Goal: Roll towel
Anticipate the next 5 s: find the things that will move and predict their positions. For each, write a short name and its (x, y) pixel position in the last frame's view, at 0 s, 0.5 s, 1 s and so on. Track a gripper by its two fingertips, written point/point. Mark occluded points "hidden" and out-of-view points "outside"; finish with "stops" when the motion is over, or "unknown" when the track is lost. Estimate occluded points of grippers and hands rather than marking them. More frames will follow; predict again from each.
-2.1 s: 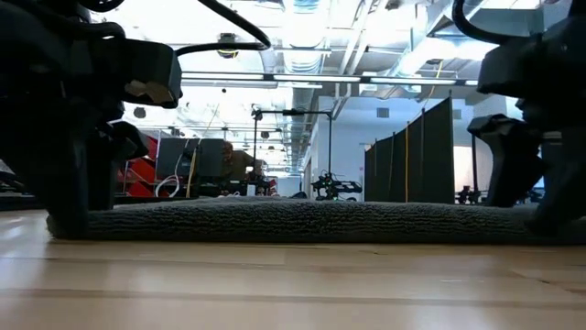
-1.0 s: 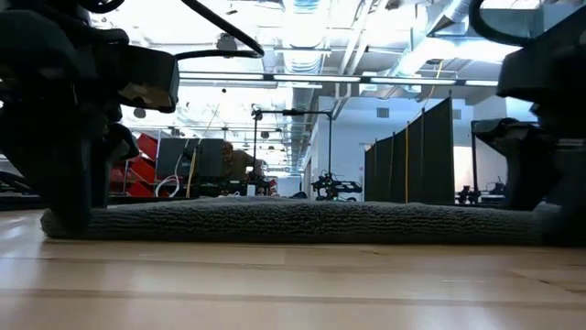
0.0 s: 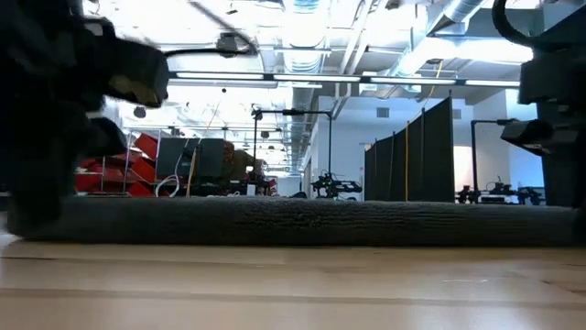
grey towel: (313, 221) (304, 197) (301, 199) (299, 206) (298, 214) stops
robot's left gripper: (31, 223)/(30, 223) outside outside outside (14, 223)/(14, 223) (26, 225)/(20, 215) outside outside (79, 226)/(75, 218) (54, 184)/(49, 173) (81, 214)/(77, 208)
robot's right gripper: outside outside outside outside outside (561, 58)/(539, 86) (575, 250)/(575, 250) (576, 251)/(576, 251) (582, 246)/(582, 246) outside outside

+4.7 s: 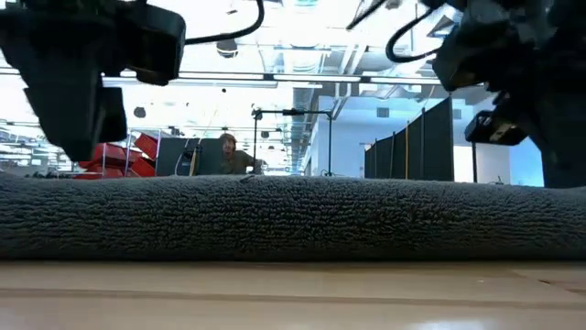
grey towel: (298, 218) (298, 217) (298, 217) (298, 217) (298, 217) (298, 218) (297, 218) (295, 218) (292, 219) (289, 212) (291, 168)
robot's left gripper: (88, 155)/(84, 142) (93, 204)/(91, 198) (96, 81)/(89, 63) outside (70, 153)/outside (84, 255)/(4, 274) (35, 271)/(32, 272) (60, 158)/outside (64, 242)/outside outside outside
robot's right gripper: (579, 181)/(579, 181) (582, 207)/(582, 207) outside (537, 14)/(403, 70) outside/(513, 128) outside outside outside outside outside outside

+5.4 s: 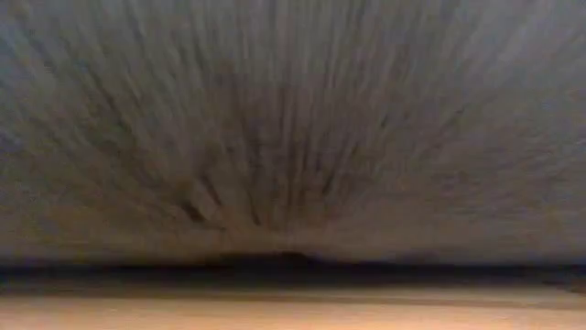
grey towel: (293, 133) (293, 179) (293, 213) (295, 205) (297, 196) stops
robot's left gripper: outside outside outside outside (52, 144)/(35, 119) (86, 86)/(75, 58) outside outside (360, 29)/outside outside outside

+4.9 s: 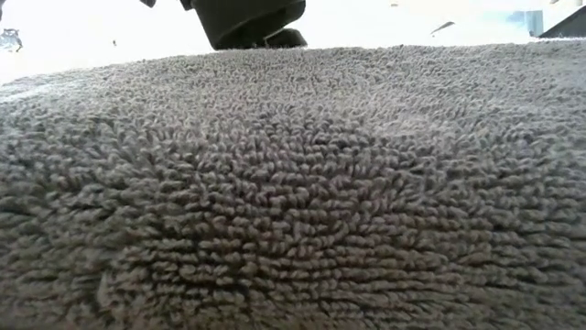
grey towel: (298, 190) (296, 202) (294, 199) (293, 196) (293, 196) (293, 198) (293, 200) (293, 200) (296, 206) (298, 203) (298, 193)
robot's left gripper: outside (359, 93)/(359, 67) (337, 187)/(338, 174) (334, 215)/(334, 205) (331, 216)/(332, 205) (335, 215)/(337, 204) (183, 153)/(176, 146) outside (61, 218)/outside (69, 256)/outside outside
robot's right gripper: outside outside outside outside (499, 247)/(344, 165) (396, 238)/(369, 214) (410, 242)/(402, 236) (406, 237)/(400, 232) (405, 243)/(398, 238) (406, 250)/(399, 245) outside/(510, 14)

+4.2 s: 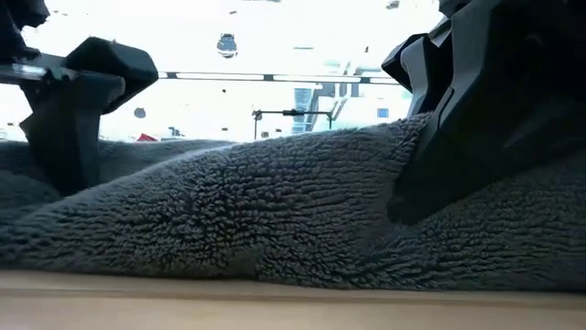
grey towel: (298, 209) (298, 199) (298, 189) (298, 179) (304, 157) (310, 136) (316, 115) (314, 142) (313, 170) (311, 194) (311, 200)
robot's left gripper: (87, 220)/outside (3, 247)/outside outside (9, 113)/outside outside (154, 36)/(153, 34) (102, 35)/(100, 33) outside (44, 145)/(40, 142) (110, 190)/(109, 189) (104, 201)/(96, 191)
robot's right gripper: (403, 243)/(396, 238) (422, 221)/(414, 217) outside outside outside (373, 26)/(369, 29) (375, 16)/(370, 21) (425, 51)/(415, 64) (377, 117)/(372, 127) (360, 190)/(357, 197) (359, 198)/(356, 205)

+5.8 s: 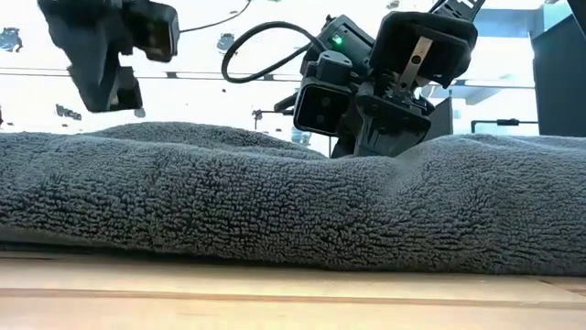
grey towel: (311, 200) (311, 200) (311, 202) (316, 201) (328, 202) (345, 204) (348, 204) (342, 206) (328, 202) (330, 204) (336, 198)
robot's left gripper: (103, 107)/(96, 87) (136, 90)/(122, 61) (157, 188)/(150, 174) (145, 202)/(138, 192) (144, 203)/(139, 195) (168, 157)/(163, 146) (228, 117)/(208, 104) (225, 199)/(182, 196) (165, 192)/(146, 188) (137, 200)/(134, 200) (141, 201)/(138, 200)
robot's right gripper: (360, 207)/(357, 214) (359, 209)/(356, 215) (357, 210)/(354, 217) (357, 213)/(350, 227) (440, 173)/(411, 205) (547, 198)/(501, 233) (552, 200)/(501, 235) (545, 196)/(496, 231) (547, 184)/(493, 220) outside outside

